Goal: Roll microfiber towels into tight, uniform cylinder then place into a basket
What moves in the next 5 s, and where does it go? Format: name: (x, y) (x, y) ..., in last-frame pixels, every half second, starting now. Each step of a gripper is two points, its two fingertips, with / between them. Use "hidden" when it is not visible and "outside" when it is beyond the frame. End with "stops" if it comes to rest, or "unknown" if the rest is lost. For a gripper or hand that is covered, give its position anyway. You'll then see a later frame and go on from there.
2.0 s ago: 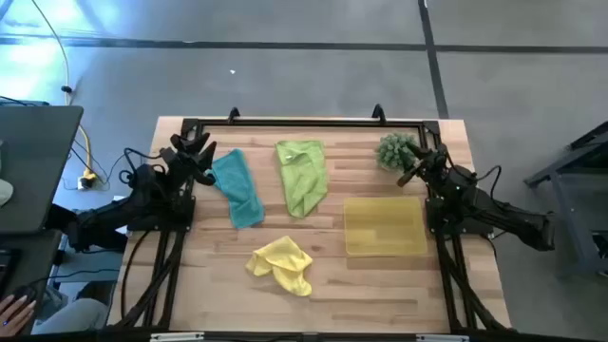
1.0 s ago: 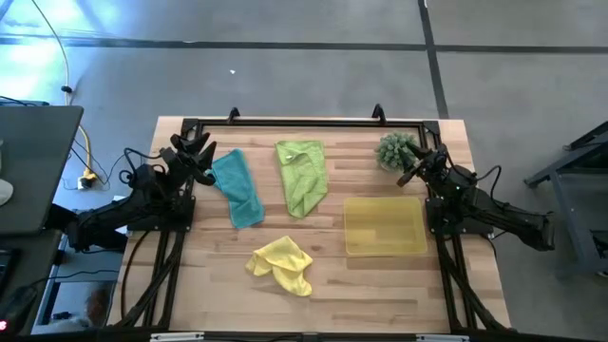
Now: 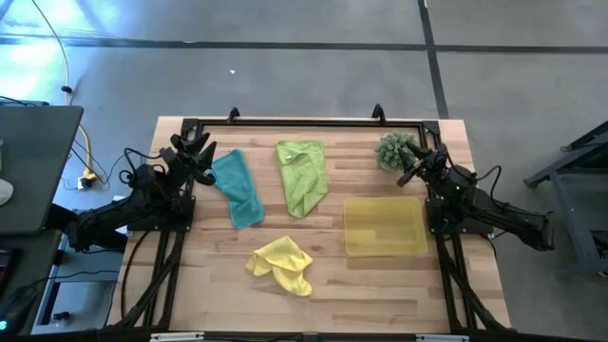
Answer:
yellow microfiber towel: (283, 264) (283, 264) (283, 264) (283, 264) (283, 264) (283, 264) (283, 264) (283, 264) (283, 264) (284, 266) (299, 264)
robot's left gripper: (211, 134)/(216, 142) (211, 134)/(216, 142) (211, 134)/(216, 142) (211, 134)/(216, 142) (212, 138)/(215, 147) (220, 140)/(222, 151) (275, 180)/(274, 190) (279, 229)/(277, 239) (271, 248)/(267, 258) (278, 245)/(275, 255) (297, 241)/(293, 251)
robot's right gripper: (398, 148)/(405, 143) (398, 148)/(405, 143) (398, 148)/(405, 143) (398, 148)/(405, 143) (398, 148)/(405, 143) (398, 148)/(405, 143) (397, 148)/(404, 143) (401, 148)/(404, 142) (395, 157)/(396, 149) (376, 161)/(376, 152) (339, 177)/(338, 167)

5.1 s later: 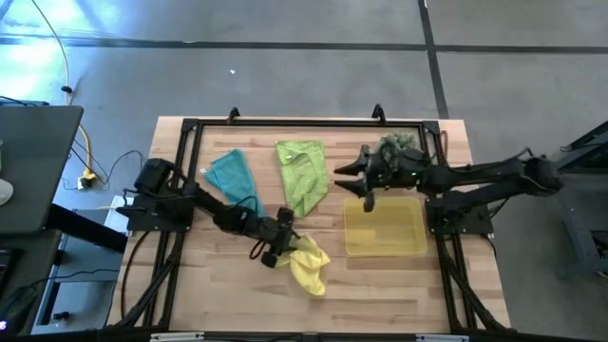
yellow microfiber towel: (302, 263) (309, 252) (311, 250) (311, 250) (311, 250) (311, 250) (311, 250) (311, 250) (311, 250) (309, 246) (304, 237)
green microfiber towel: (302, 176) (302, 176) (302, 176) (287, 173) (265, 174) (251, 175) stops
blue microfiber towel: (237, 188) (237, 188) (237, 188) (237, 188) (225, 188) (216, 187) stops
robot's left gripper: (302, 236)/(298, 247) (313, 212)/(312, 223) (304, 179)/(307, 188) (277, 178)/(280, 187) (236, 178)/(239, 188) (239, 171)/(243, 180) (256, 171)/(260, 181) (268, 198)/(270, 208) (267, 216)/(268, 227) (266, 227)/(266, 239) (263, 237)/(262, 249)
robot's right gripper: (332, 183)/(332, 173) (327, 192)/(327, 182) (328, 198)/(329, 190) (324, 212)/(324, 204) (323, 214)/(324, 207) (327, 220)/(329, 215) (329, 226)/(332, 221) (324, 234)/(327, 227) (317, 250)/(319, 241) (312, 249)/(312, 240) (301, 228)/(300, 219)

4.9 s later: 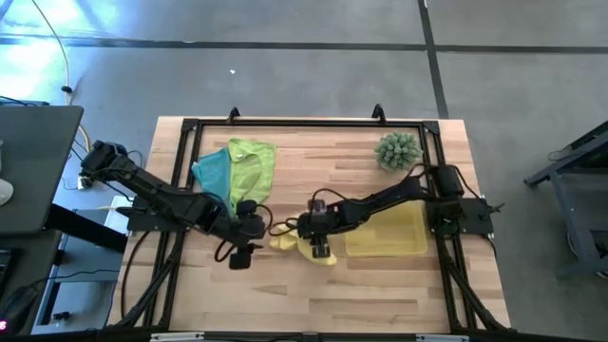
yellow microfiber towel: (306, 240) (300, 229) (300, 229) (301, 228) (305, 227) (313, 225) (316, 217) (315, 212) (311, 207) (306, 202) (290, 185)
robot's left gripper: (264, 236)/(263, 248) (265, 231)/(265, 243) (268, 225)/(268, 237) (268, 224)/(268, 236) (272, 212)/(273, 224) (291, 195)/(294, 208) (297, 194)/(299, 206) (295, 199)/(296, 207) (284, 204)/(285, 208) (279, 204)/(279, 205) (252, 152)/(252, 152)
robot's right gripper: (305, 235)/(305, 226) (308, 220)/(308, 210) (319, 227)/(317, 219) (317, 224)/(317, 223) (318, 208)/(318, 208) (315, 196)/(315, 196) (312, 189)/(312, 189) (312, 188)/(312, 188) (311, 187)/(311, 187) (311, 186)/(311, 186) (315, 167)/(315, 167)

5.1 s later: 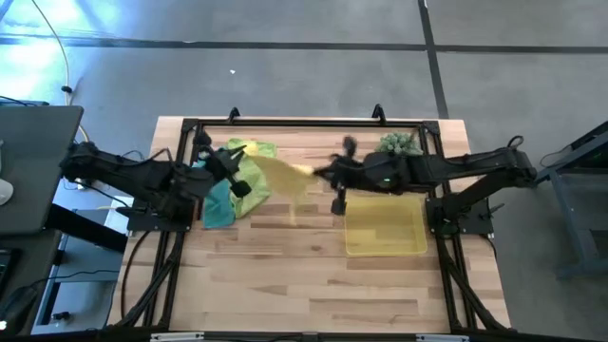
yellow microfiber towel: (283, 178) (286, 207) (275, 164) (287, 193) (292, 223) (291, 235) (290, 240) stops
robot's left gripper: (248, 148)/(248, 148) (251, 162)/(251, 162) (244, 143)/(244, 143) (258, 215)/(258, 215) (252, 245)/(252, 245) (252, 269)/(252, 269) (247, 274)/(247, 274) (255, 264)/(255, 264) (254, 258)/(254, 258) stops
robot's right gripper: (311, 178)/(311, 178) (312, 196)/(312, 196) (316, 167)/(316, 167) (316, 229)/(316, 229) (318, 256)/(317, 254) (331, 275)/(328, 266) (321, 285)/(320, 280) (314, 279)/(311, 271) (314, 291)/(308, 281) (308, 284)/(302, 276) (315, 275)/(309, 267)

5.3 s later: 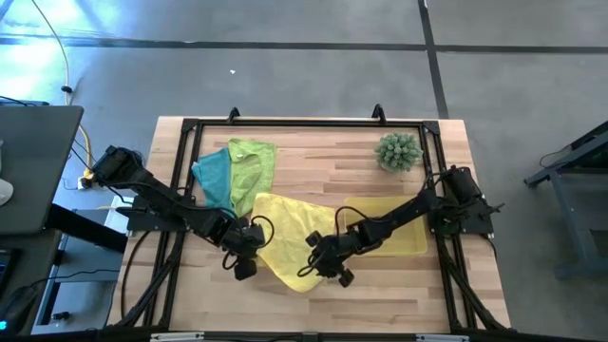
yellow microfiber towel: (290, 240) (290, 240) (290, 240) (290, 240) (288, 244) (284, 254) (283, 254) (284, 247) (284, 242) (284, 239) (284, 236)
robot's left gripper: (256, 256)/(257, 256) (253, 262)/(253, 262) (252, 264)/(252, 264) (255, 266)/(255, 266) (250, 282)/(250, 283) (244, 301)/(244, 301) (250, 280)/(250, 280) (249, 252)/(249, 252) (251, 238)/(251, 238) (253, 232)/(253, 232) (245, 224)/(245, 224)
robot's right gripper: (315, 274)/(309, 266) (304, 267)/(300, 258) (309, 295)/(306, 285) (310, 291)/(308, 281) (306, 293)/(306, 292) (312, 294)/(312, 294) (318, 270)/(318, 270) (315, 244)/(315, 244) (311, 243)/(311, 243) (311, 234)/(311, 233) (309, 228)/(309, 227)

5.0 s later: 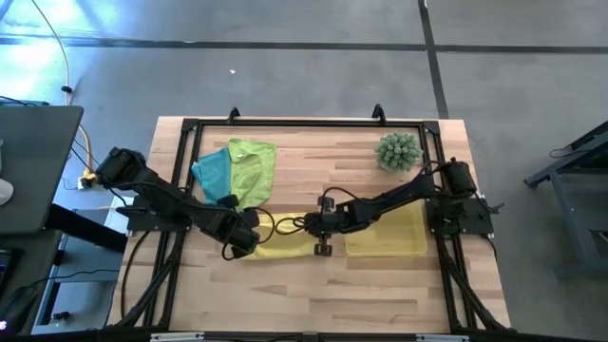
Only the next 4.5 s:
robot's left gripper: (245, 224)/(245, 224) (246, 224)/(246, 224) (249, 225)/(249, 225) (250, 222)/(250, 222) (251, 219)/(251, 219) (251, 218)/(251, 218) (251, 218)/(251, 218) (251, 217)/(251, 217) (254, 235)/(254, 235) (249, 231)/(249, 231)
robot's right gripper: (309, 228)/(309, 227) (313, 225)/(314, 218) (295, 238)/(295, 230) (310, 217)/(312, 211) (309, 226)/(310, 219) (308, 227)/(310, 217) (309, 221)/(310, 219) (309, 226)/(309, 226) (315, 242)/(315, 242) (318, 225)/(318, 225)

